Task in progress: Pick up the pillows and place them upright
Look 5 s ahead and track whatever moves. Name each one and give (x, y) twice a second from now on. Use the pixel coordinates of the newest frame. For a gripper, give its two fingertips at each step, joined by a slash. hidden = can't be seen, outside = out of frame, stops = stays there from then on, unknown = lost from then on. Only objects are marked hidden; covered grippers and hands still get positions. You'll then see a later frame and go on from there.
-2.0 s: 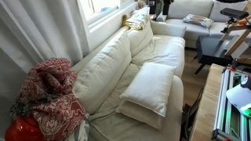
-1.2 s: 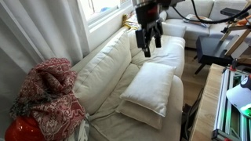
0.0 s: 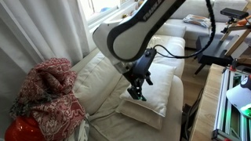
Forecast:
cream square pillow: (149, 87) (149, 87) (149, 87) (149, 87) (149, 87) (149, 88) (149, 89) (149, 86) (149, 79) (148, 73) (147, 71)
gripper: (151, 84)/(145, 99) (147, 99)/(144, 113) (145, 98)/(142, 112) (142, 98)/(139, 111) (145, 96)/(142, 107) (145, 97)/(142, 108) (147, 98)/(145, 106) (146, 96)/(145, 99) (148, 84)/(147, 85) (147, 70)/(146, 71) (146, 62)/(144, 63)

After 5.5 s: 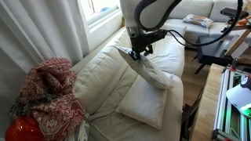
cream square pillow: (145, 69) (134, 71) (124, 73) (117, 75) (110, 78) (104, 79) (100, 79) (97, 80) stops
gripper: (143, 61)/(142, 62) (132, 49)/(129, 50) (117, 47)/(114, 47) (107, 48)/(104, 47) (101, 51)/(99, 50) (100, 59)/(98, 58) (99, 58)/(95, 55) (109, 58)/(96, 51) (118, 69)/(103, 67) (120, 70)/(104, 70) (129, 98)/(116, 104)

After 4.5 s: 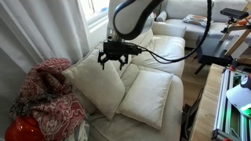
gripper: (120, 69)/(104, 69) (128, 96)/(115, 102) (137, 112)/(127, 122) (137, 113)/(127, 123) (143, 114)/(137, 125) (141, 115)/(135, 125) (139, 111)/(134, 121) (139, 111)/(134, 121) (139, 112)/(136, 118) (137, 115)/(136, 116) (137, 112)/(137, 112)

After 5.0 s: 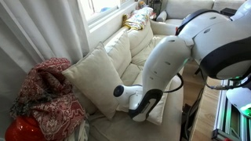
cream square pillow: (147, 96) (149, 90) (148, 81) (145, 74) (143, 70) (141, 66) (136, 65) (127, 64) (125, 62) (123, 60) (122, 60)
gripper: (137, 112)/(137, 112) (143, 101)/(143, 101) (142, 84)/(142, 84) (140, 66)/(140, 66) (135, 53)/(135, 53) (135, 53)/(135, 53) (133, 40)/(133, 40) (124, 35)/(124, 35) (123, 31)/(123, 31) (121, 36)/(120, 36) (120, 36)/(114, 32)

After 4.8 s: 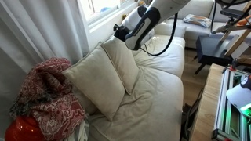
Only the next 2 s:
gripper: (119, 37)/(115, 34) (125, 36)/(115, 32) (131, 34)/(120, 32) (146, 36)/(135, 36) (157, 34)/(148, 37)

